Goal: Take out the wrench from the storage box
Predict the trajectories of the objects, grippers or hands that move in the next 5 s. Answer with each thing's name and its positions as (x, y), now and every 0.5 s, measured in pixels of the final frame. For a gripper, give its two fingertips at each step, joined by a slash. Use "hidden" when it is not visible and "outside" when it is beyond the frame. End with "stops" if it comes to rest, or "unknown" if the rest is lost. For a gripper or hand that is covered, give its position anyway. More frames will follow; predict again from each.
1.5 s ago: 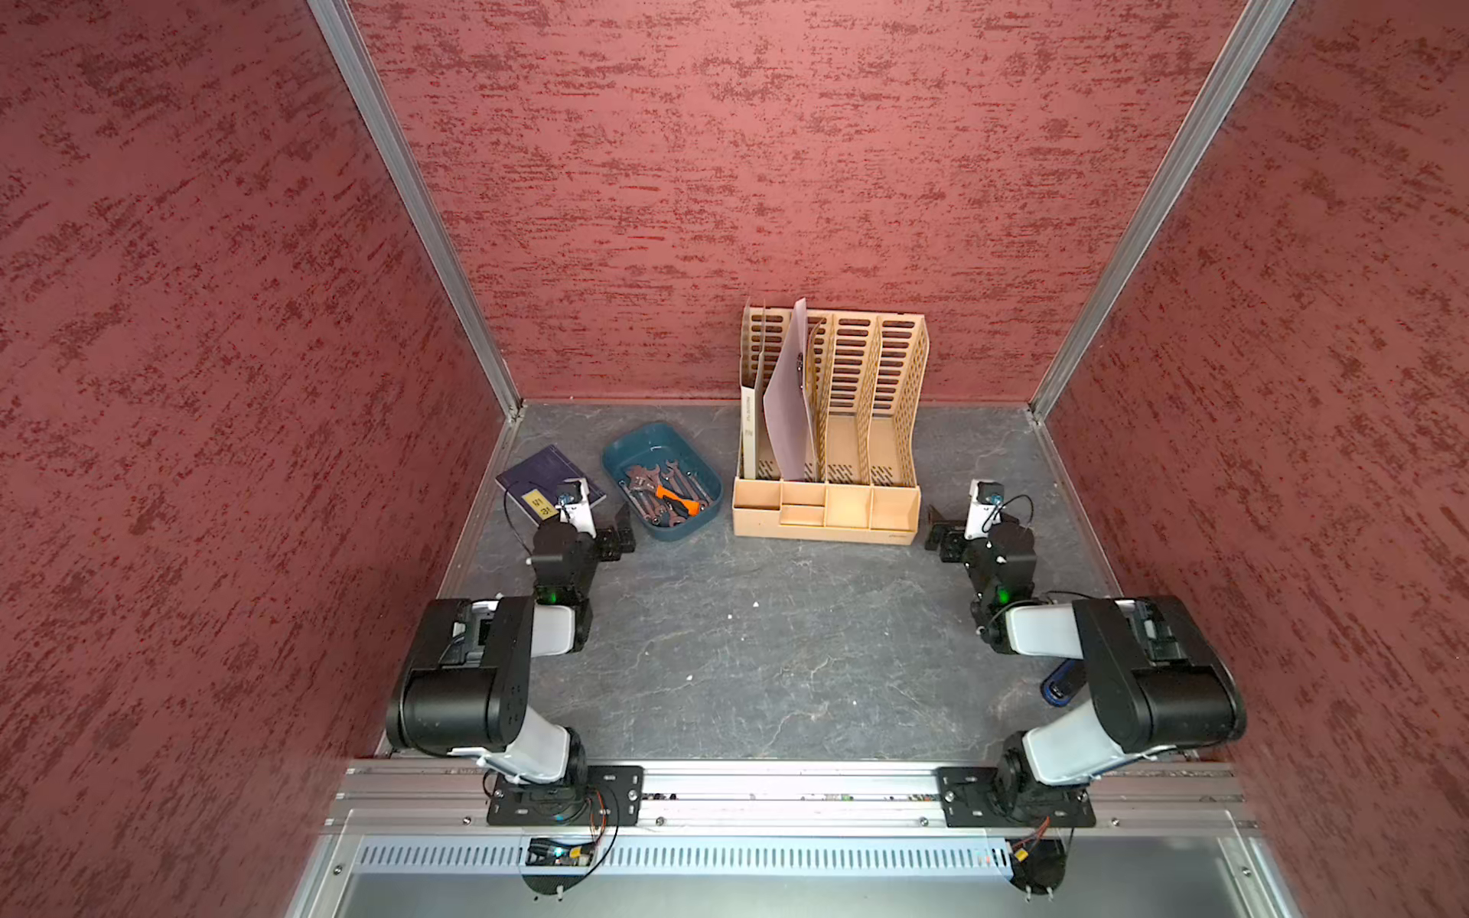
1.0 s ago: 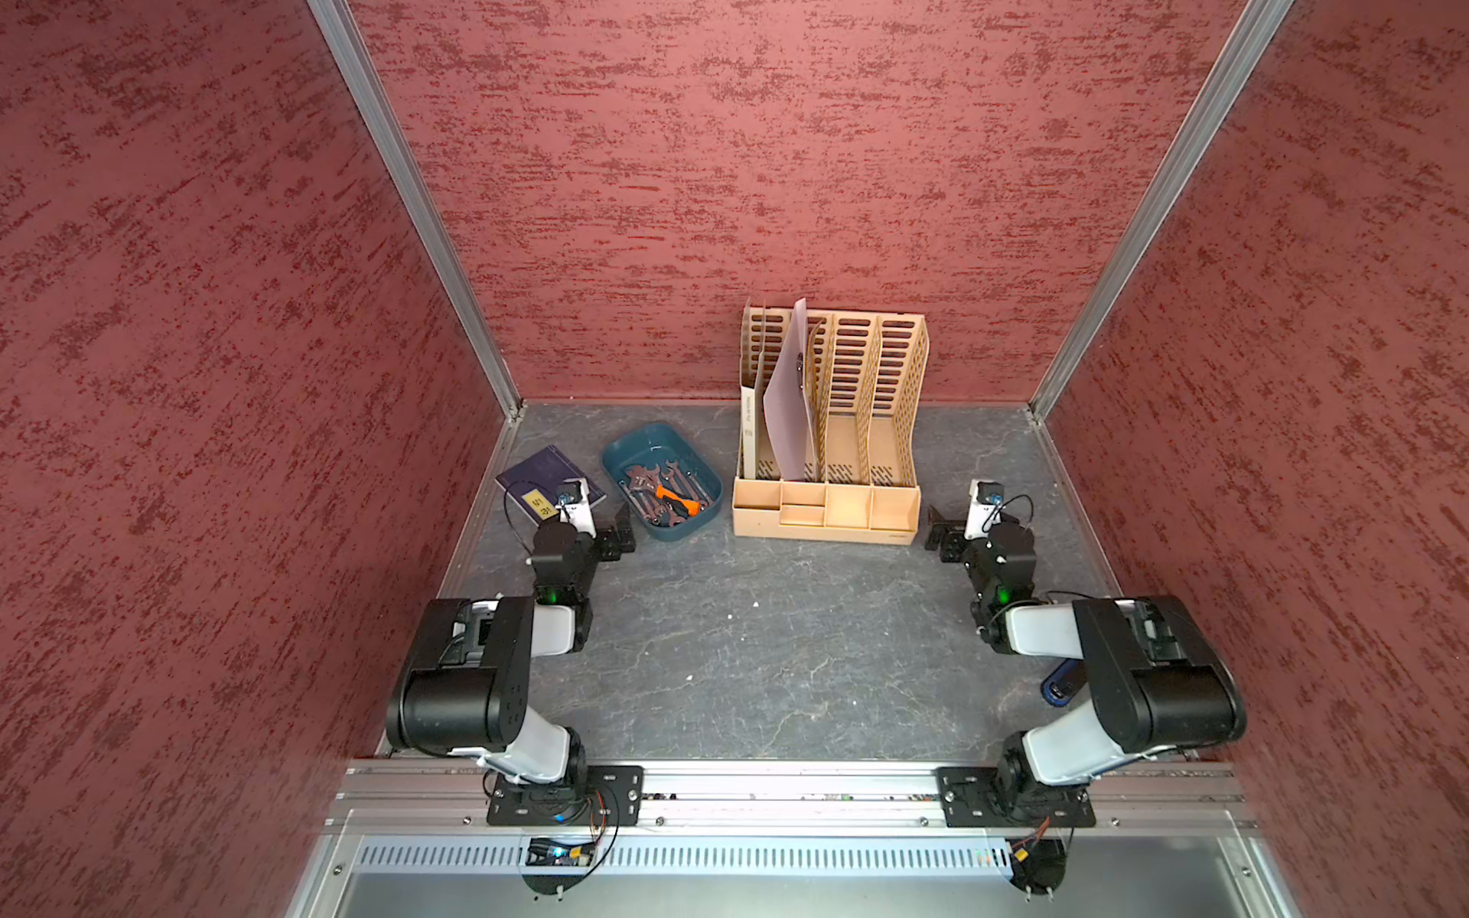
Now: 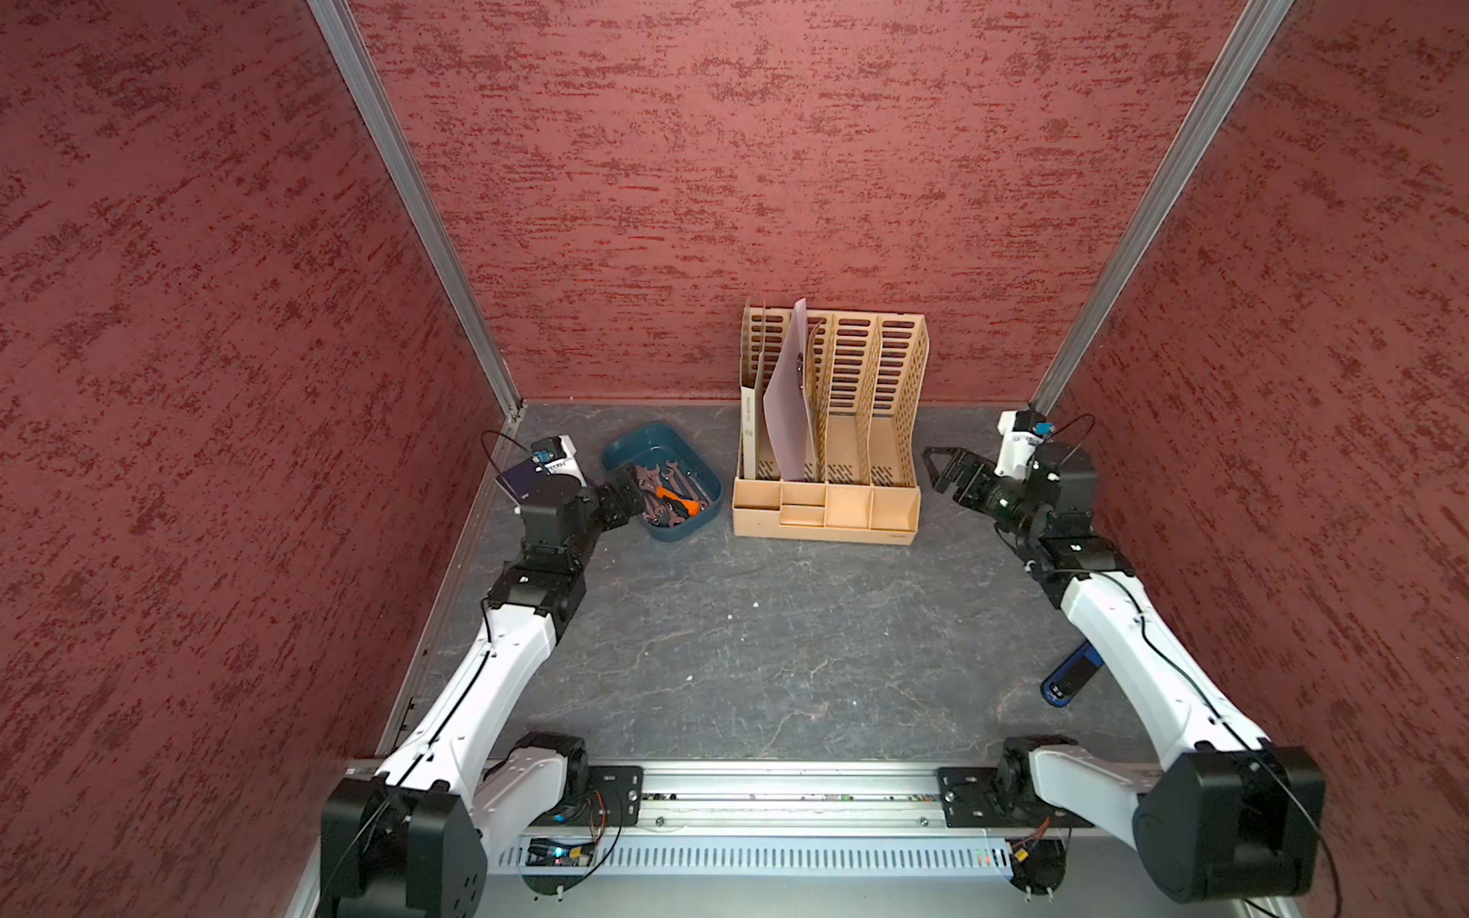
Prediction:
teal storage box: (661, 480) (661, 480) (661, 480) (662, 480) (665, 490) (674, 533) (700, 586) (737, 622) (780, 622) (813, 610) (813, 610)
orange-handled adjustable wrench: (666, 493) (666, 493) (666, 493) (666, 494) (669, 505) (676, 552) (700, 606) (732, 645) (776, 645) (808, 631) (808, 631)
small silver wrench: (650, 498) (650, 498) (650, 498) (650, 499) (652, 508) (657, 551) (682, 601) (716, 633) (757, 629) (790, 617) (790, 617)
small silver wrench: (638, 503) (638, 503) (638, 503) (639, 503) (641, 513) (645, 553) (668, 603) (700, 633) (741, 627) (774, 615) (774, 615)
robot's left gripper: (579, 485)/(632, 467) (592, 526)/(637, 496) (612, 511)/(632, 498) (624, 504)/(630, 500) (624, 504)/(628, 502) (628, 557)/(632, 555) (646, 611)/(650, 610) (683, 641)/(687, 640) (726, 636)/(730, 636) (755, 625)/(769, 622) (697, 599)/(723, 589)
robot's right gripper: (926, 450)/(965, 467) (835, 527)/(871, 537) (791, 582)/(829, 586) (783, 588)/(819, 588) (784, 590)/(815, 590) (779, 590)/(810, 590) (776, 588)/(807, 588) (785, 597)/(815, 597) (815, 604)/(839, 604) (830, 601)/(858, 598) (792, 617)/(823, 610)

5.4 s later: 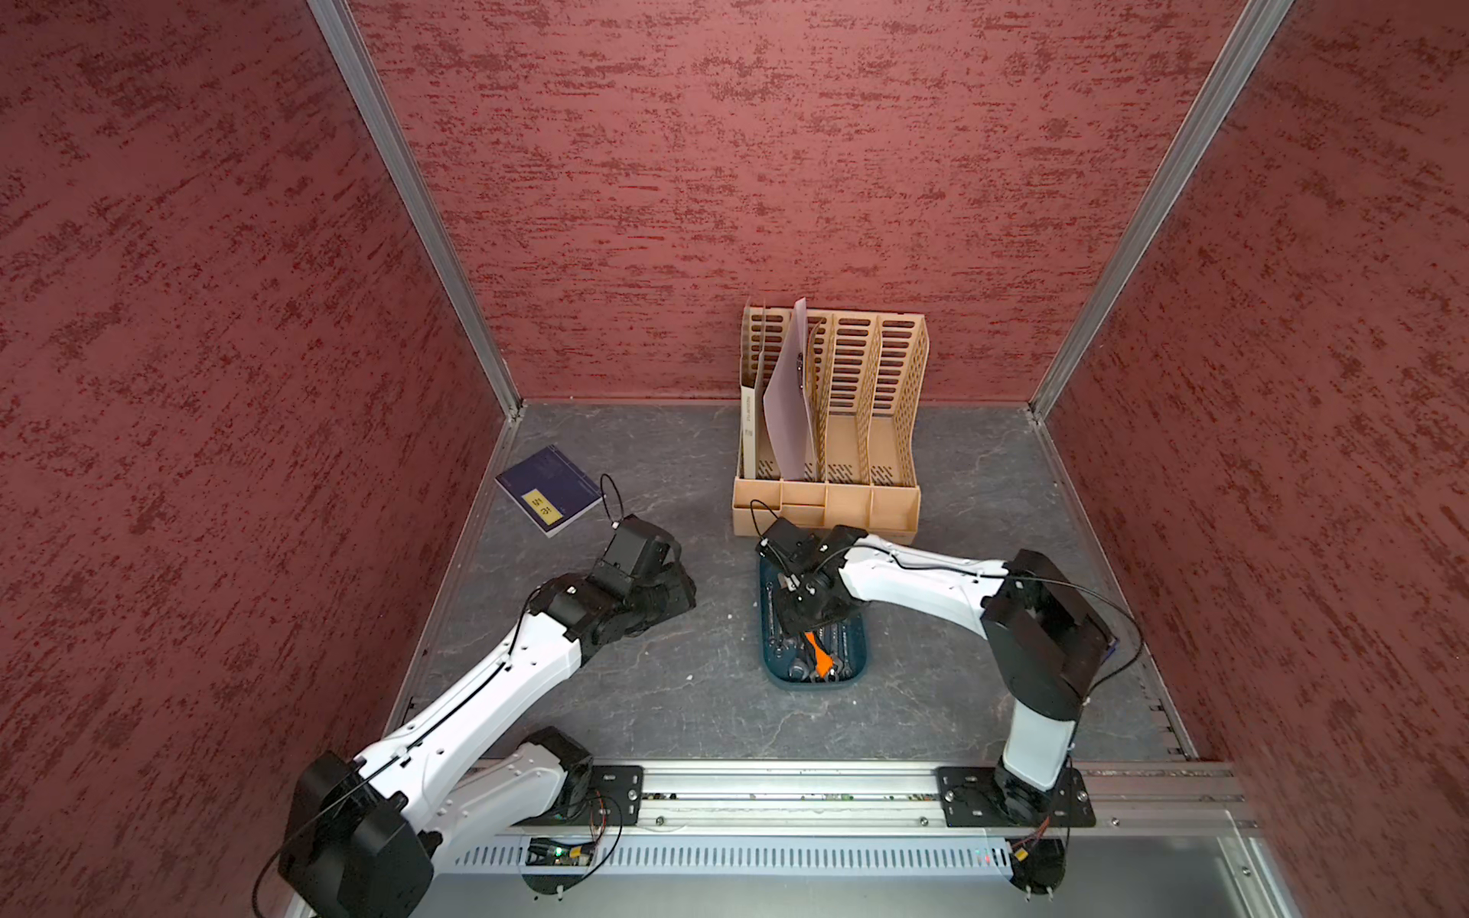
orange-handled adjustable wrench: (808, 631) (808, 631) (808, 631) (836, 611) (904, 597) (895, 627) stops
robot's left gripper: (667, 599)/(694, 588) (665, 606)/(691, 595) (663, 608)/(689, 596) (662, 607)/(688, 596) (662, 608)/(688, 596) (671, 610)/(698, 599) (684, 606)/(711, 596) (696, 583)/(725, 573) (738, 550)/(772, 545) (780, 567)/(836, 571) (783, 591)/(842, 599)
robot's right gripper: (786, 627)/(815, 617) (790, 624)/(811, 616) (793, 621)/(805, 616) (806, 590)/(820, 586) (890, 570)/(904, 570) (886, 607)/(899, 609) (877, 609)/(894, 611) (873, 571)/(910, 576) (888, 554)/(929, 556) (897, 578)/(940, 579) (911, 584)/(958, 586)

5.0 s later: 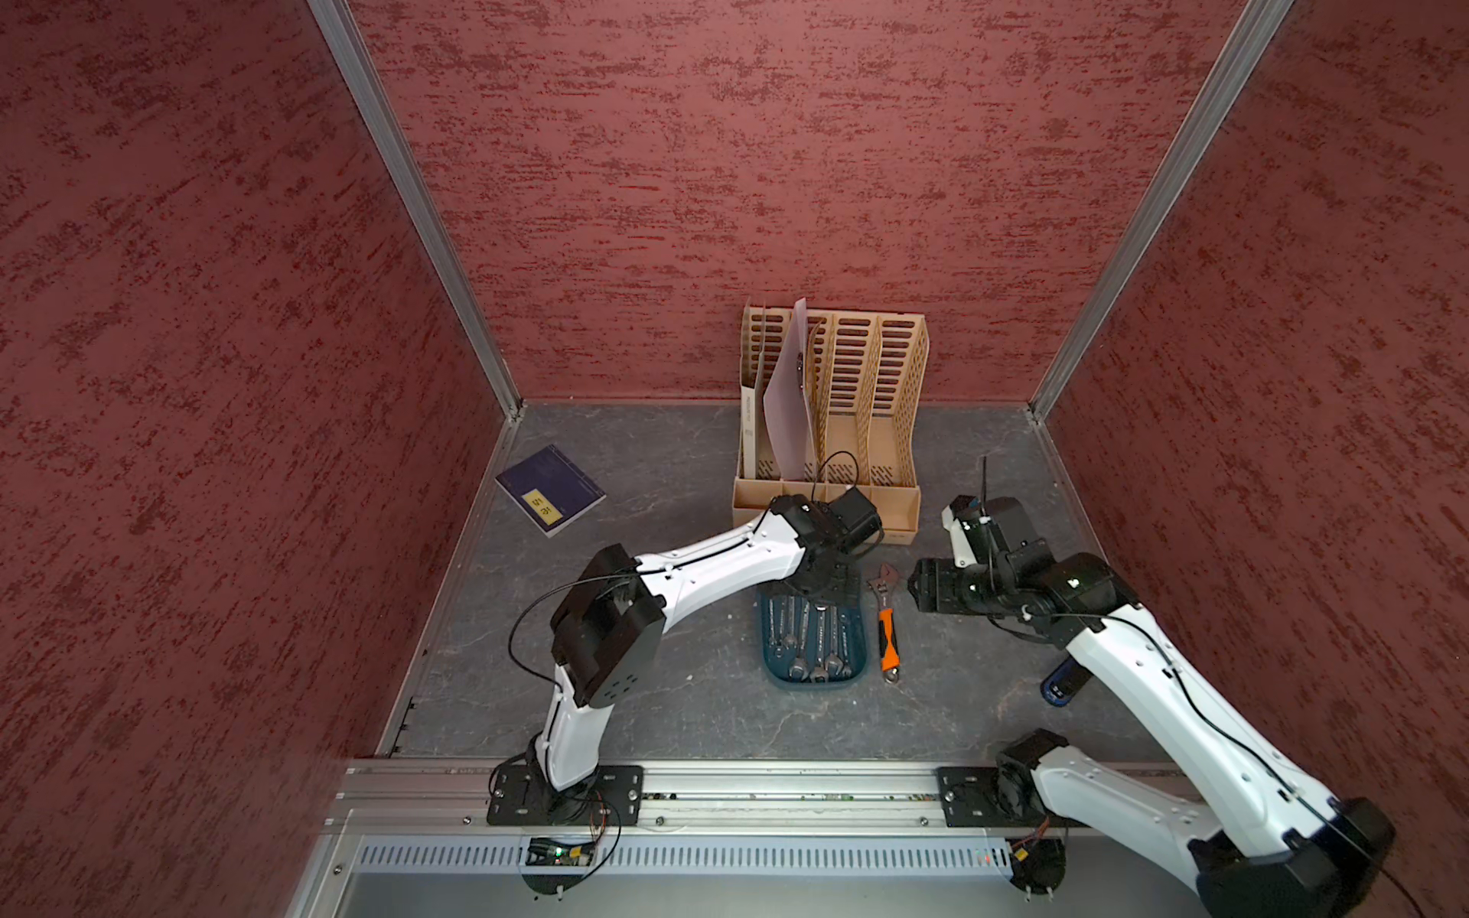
small silver wrench: (790, 617) (790, 617) (786, 617) (785, 617) (785, 617) (785, 617) (785, 613) (767, 578) (746, 598) (725, 617) (725, 617)
robot's left gripper: (783, 590)/(842, 599) (789, 599)/(816, 601) (782, 603)/(796, 604) (773, 610)/(786, 611) (779, 617)/(794, 618) (788, 618)/(794, 618) (785, 608)/(790, 608) (765, 558)/(771, 558) (718, 598)/(722, 598) (725, 611)/(729, 610) (716, 606)/(736, 605)
robot's right gripper: (911, 584)/(958, 586) (912, 585)/(959, 588) (911, 586)/(958, 588) (911, 586)/(958, 588) (911, 586)/(958, 588) (911, 586)/(958, 588) (911, 586)/(958, 588) (911, 586)/(958, 588) (909, 587)/(957, 589) (901, 592)/(948, 595) (881, 584)/(923, 589)

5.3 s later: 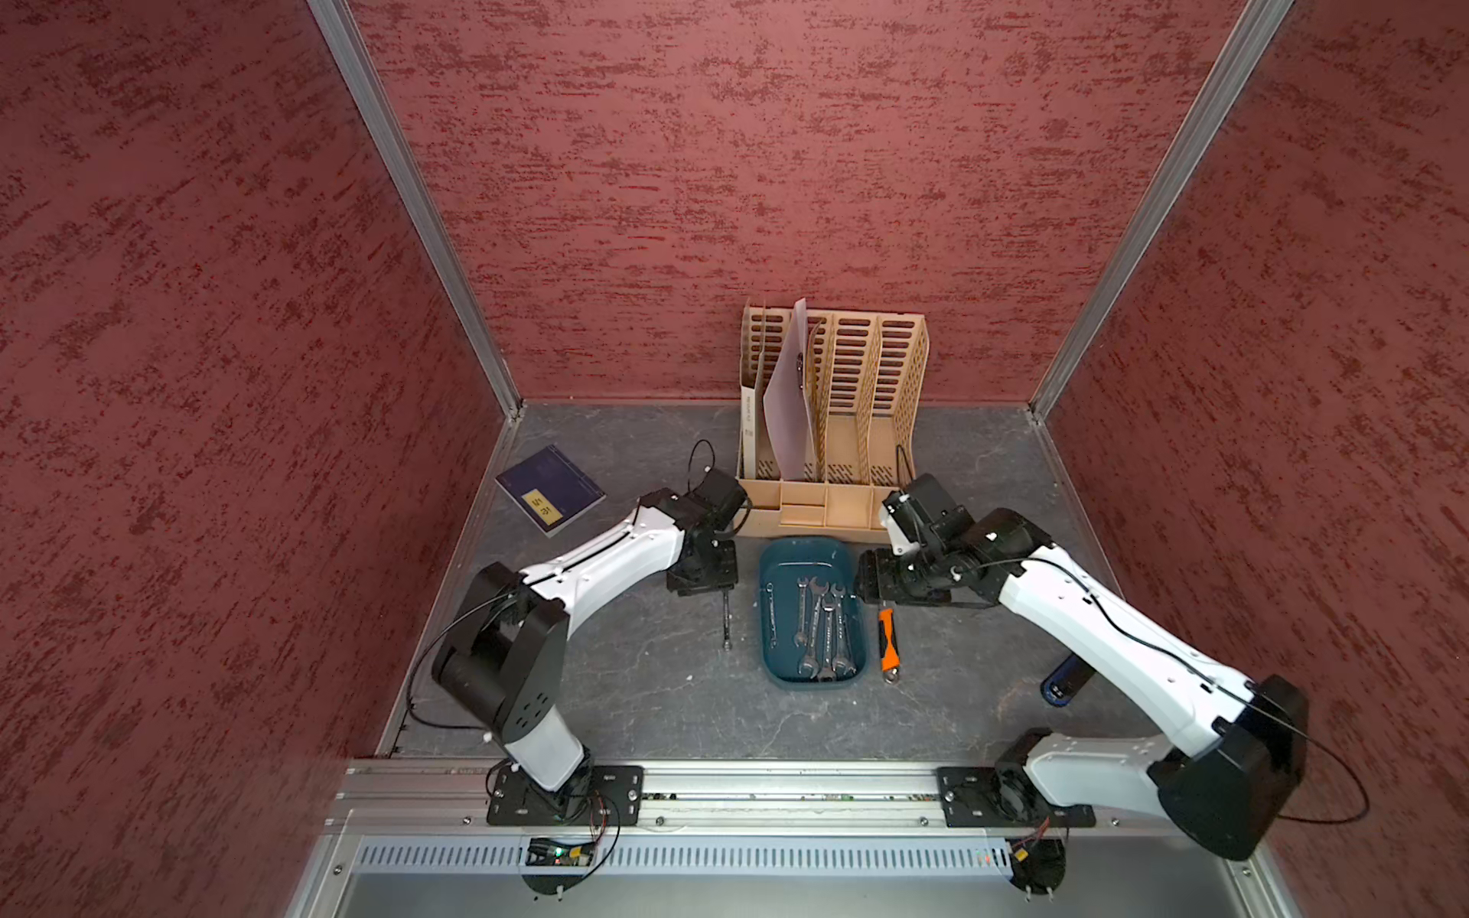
small silver wrench: (774, 615) (774, 615) (774, 615) (774, 615) (774, 615) (778, 616) (782, 617) (787, 613) (794, 601) (852, 576) (911, 627)
robot's left gripper: (703, 588)/(725, 585) (667, 594)/(691, 587) (663, 601)/(687, 594) stops
robot's right gripper: (856, 588)/(896, 590) (809, 610)/(847, 607) (804, 622)/(825, 620) (773, 611)/(796, 609) (768, 617)/(793, 612) (779, 614)/(795, 610) (784, 614)/(792, 612) (786, 613)/(791, 612) (789, 592)/(794, 590) (840, 563)/(848, 561) (909, 611)/(917, 611)

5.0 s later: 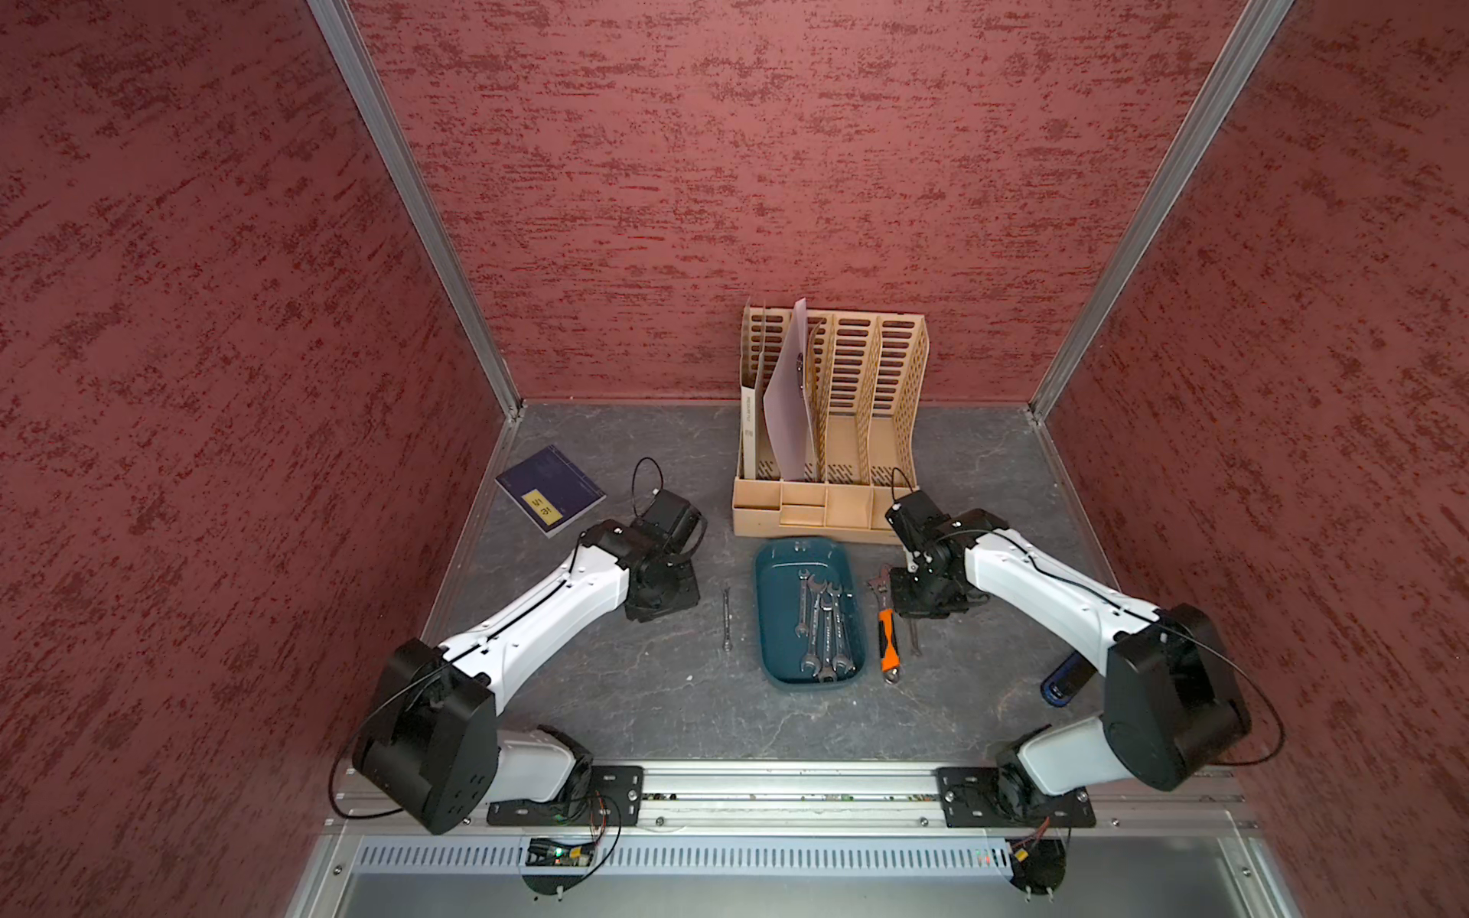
small silver wrench: (911, 627) (955, 640) (955, 640) (953, 640) (927, 630) (907, 620) stops
robot's left gripper: (664, 606)/(688, 599) (678, 596)/(703, 589) (683, 599)/(708, 593) (683, 599)/(708, 592) (685, 598)/(710, 592) (690, 601)/(715, 595) (778, 581)/(805, 581) (803, 597)/(824, 599) (794, 601)/(809, 602) stops
robot's right gripper: (909, 611)/(917, 611) (909, 618)/(919, 618) (930, 620)/(957, 626) (931, 620)/(952, 625) (930, 616)/(936, 618) (893, 602)/(912, 604) (908, 579)/(934, 582) (905, 593)/(929, 597) stops

